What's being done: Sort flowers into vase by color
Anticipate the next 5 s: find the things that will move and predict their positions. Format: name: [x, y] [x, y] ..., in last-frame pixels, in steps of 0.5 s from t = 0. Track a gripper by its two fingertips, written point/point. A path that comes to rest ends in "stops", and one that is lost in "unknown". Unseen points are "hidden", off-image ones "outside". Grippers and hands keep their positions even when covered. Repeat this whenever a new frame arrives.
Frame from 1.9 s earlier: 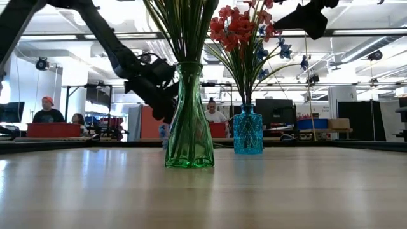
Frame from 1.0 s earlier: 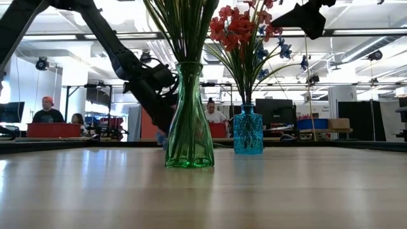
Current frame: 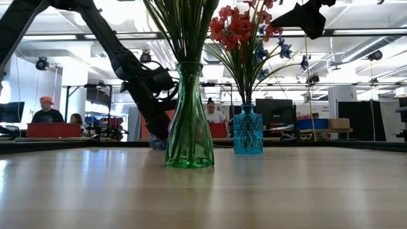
blue flower bunch: [175, 141] [167, 141] [146, 142] [149, 140] [153, 140] [154, 140] [155, 140] [153, 140] [146, 137] [133, 111] [121, 51]
robot's left gripper: [171, 144]/[171, 144] [156, 151]/[156, 151] [130, 146]/[130, 146] [138, 138]/[138, 138] [152, 127]/[152, 127] [172, 121]/[171, 120] [185, 131]/[183, 134] [183, 147]/[182, 151] [178, 143]/[178, 143] [158, 119]/[158, 119] [147, 56]/[147, 57]
robot's right gripper: outside/[272, 24] outside/[272, 23] outside/[273, 21] outside/[273, 21] outside/[273, 21] outside/[274, 21] outside/[274, 20] outside/[274, 20] outside/[274, 20] outside/[273, 20] outside

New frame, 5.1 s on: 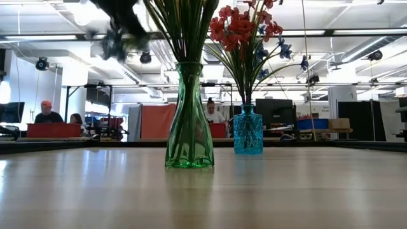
blue flower bunch: [119, 39] [118, 2] hidden hidden hidden hidden hidden hidden hidden [280, 1] [277, 9]
robot's left gripper: [148, 42]/[148, 42] outside outside outside outside outside outside outside outside [168, 21]/[166, 14] [182, 48]/[181, 42]

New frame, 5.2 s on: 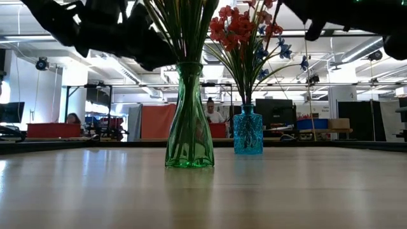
blue flower bunch: [276, 13] [272, 17] [268, 22] [266, 25] [265, 27] [261, 28] [258, 28] [256, 29] [255, 28] [254, 27] [250, 30]
robot's left gripper: [184, 58]/[184, 53] [194, 85]/[196, 82] [211, 100]/[213, 97] [221, 104]/[224, 100] [223, 111]/[228, 106] [222, 110]/[229, 105] [232, 117]/[240, 112] [238, 122]/[248, 117] [241, 121]/[250, 116] [244, 123]/[255, 120] [244, 123]/[254, 120]
robot's right gripper: outside [268, 21]/[268, 21] [265, 28]/[265, 28] [262, 31]/[262, 31] [263, 36]/[263, 36] [260, 45]/[260, 45] [257, 38]/[257, 38] [255, 36]/[255, 36] [255, 37]/[255, 37] [250, 37]/[250, 37] [249, 41]/[249, 41]

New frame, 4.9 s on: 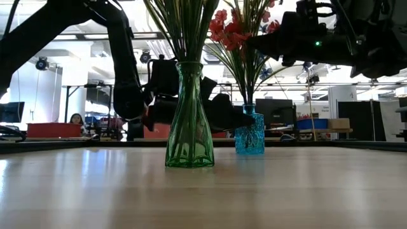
blue flower bunch: [251, 30] [249, 33] [248, 37] [250, 40] [255, 44] [260, 48] [257, 50] [258, 50] [260, 49] stops
robot's right gripper: [249, 41]/[249, 41] [247, 45]/[247, 45] [244, 54]/[244, 54] [244, 67]/[244, 67] [243, 65]/[246, 66] [247, 59]/[250, 61] [241, 72]/[242, 73] [241, 71]/[244, 73] [247, 64]/[251, 69] [249, 60]/[254, 66] [249, 60]/[254, 66]

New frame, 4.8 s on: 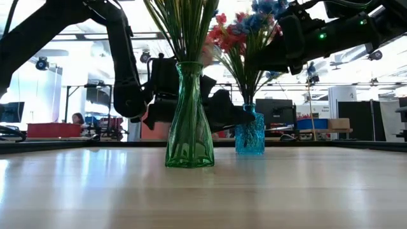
robot's left gripper: [244, 121]/[254, 116] [243, 121]/[253, 116] [227, 115]/[236, 109] [190, 91]/[197, 86] [156, 58]/[157, 45] [146, 42]/[135, 20] outside [96, 19]/outside [105, 59]/[90, 45] stops
robot's right gripper: [249, 60]/[254, 66] [250, 62]/[254, 68] [258, 58]/[261, 64] [278, 54]/[277, 60] [302, 27]/[295, 37] [339, 1]/[323, 16] [349, 3]/[332, 18] [348, 17]/[331, 29] [345, 36]/[327, 44] [344, 44]/[327, 48] [344, 44]/[327, 48]

